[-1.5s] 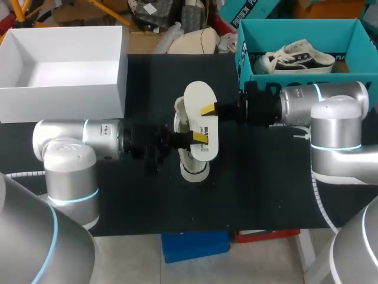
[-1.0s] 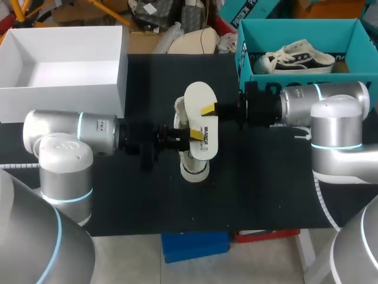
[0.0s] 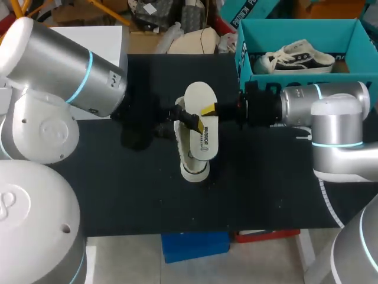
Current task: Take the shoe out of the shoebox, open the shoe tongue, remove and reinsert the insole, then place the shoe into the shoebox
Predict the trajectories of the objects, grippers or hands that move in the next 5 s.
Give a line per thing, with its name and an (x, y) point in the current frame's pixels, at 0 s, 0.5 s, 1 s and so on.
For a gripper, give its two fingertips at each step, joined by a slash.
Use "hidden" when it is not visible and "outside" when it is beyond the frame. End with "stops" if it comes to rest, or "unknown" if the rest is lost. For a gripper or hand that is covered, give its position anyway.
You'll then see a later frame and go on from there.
robot's left gripper: (202, 131)/(177, 137) (205, 131)/(173, 132) (206, 133)/(171, 130) (209, 132)/(173, 132) (218, 125)/(183, 126) (221, 104)/(186, 105) (219, 81)/(187, 83) (220, 67)/(189, 70) (220, 69)/(189, 72) (212, 93)/(179, 96) (215, 122)/(179, 125)

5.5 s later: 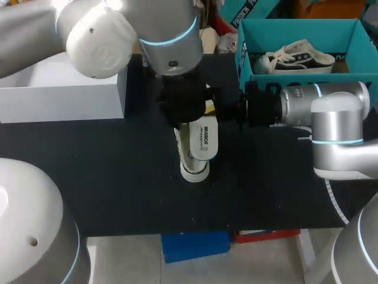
white insole: (201, 121) (201, 121) (201, 121) (201, 121) (201, 121) (201, 121) (201, 121) (201, 127) (200, 133) (193, 142) (190, 148)
robot's left gripper: (219, 122)/(184, 128) (205, 121)/(175, 133) (196, 120)/(173, 139) (189, 118)/(174, 139) (186, 121)/(180, 143) (192, 127)/(191, 137) (200, 126)/(199, 132) (203, 126)/(203, 127) (202, 137)/(201, 138) (190, 149)/(189, 151) (190, 150)/(189, 152)
robot's right gripper: (200, 114)/(200, 115) (200, 114)/(200, 115) (200, 114)/(200, 115) (200, 114)/(200, 115) (200, 114)/(200, 115) (200, 114)/(200, 115) (200, 114)/(200, 115) (201, 113)/(201, 114) (206, 112)/(207, 121) (213, 116)/(222, 127) (214, 126)/(226, 136)

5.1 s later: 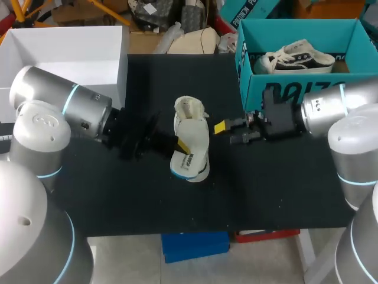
white insole: (190, 149) (190, 153) (190, 157) (186, 162) (188, 160) (190, 155) (192, 152) (193, 150) (194, 148) stops
robot's left gripper: (189, 153)/(188, 154) (187, 156)/(186, 157) (188, 160)/(187, 161) (184, 164)/(183, 166) (185, 165)/(183, 166) (189, 160)/(188, 161) (190, 153)/(189, 155) (191, 153)/(190, 154) (194, 152)/(193, 153) (196, 149)/(195, 150) (197, 146)/(192, 151)
robot's right gripper: (215, 131)/(229, 141) (233, 153)/(254, 164) (251, 164)/(273, 177) (258, 165)/(281, 178) stops

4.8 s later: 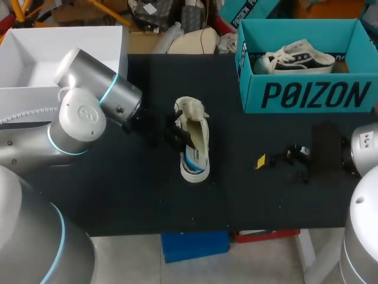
robot's left gripper: (196, 148)/(194, 150) (200, 145)/(191, 154) (198, 152)/(190, 160) (191, 159)/(189, 160) (190, 154)/(189, 156) (192, 149)/(191, 151) (192, 156)/(191, 157) (194, 158)/(192, 159) (192, 156)/(190, 157) (196, 157)/(191, 159) (201, 126)/(181, 132)

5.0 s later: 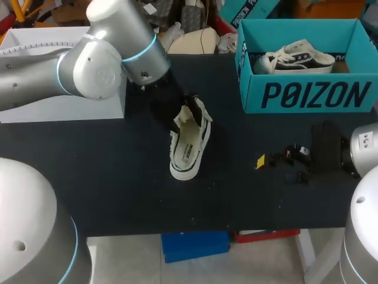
robot's left gripper: (201, 126)/(181, 132) (185, 137)/(184, 137) (185, 153)/(185, 153) (192, 152)/(192, 152) (181, 111)/(181, 111) (176, 89)/(176, 89) (193, 82)/(193, 82) (202, 95)/(202, 95) (196, 115)/(196, 115) (195, 127)/(195, 127) (199, 108)/(199, 108)

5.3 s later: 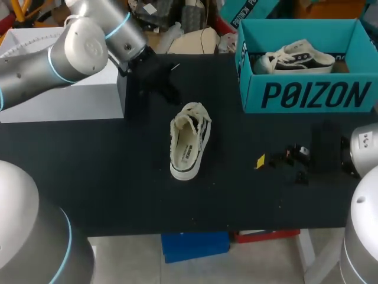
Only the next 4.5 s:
black and white canvas shoe: (189, 141) (189, 141) (189, 141) (189, 141) (189, 141) (189, 141) (191, 140) (194, 137) (197, 90) (147, 55)
white insole: (188, 144) (188, 144) (188, 144) (188, 144) (188, 144) (188, 144) (190, 143) (194, 140) (198, 92) (149, 57)
robot's left gripper: (183, 104)/(183, 104) (187, 120)/(187, 120) (188, 120)/(188, 120) (179, 116)/(172, 118) (177, 129)/(173, 129) (177, 139)/(172, 139) (181, 141)/(177, 141) (185, 135)/(184, 135) (186, 91)/(185, 92) (137, 60)/(136, 60)

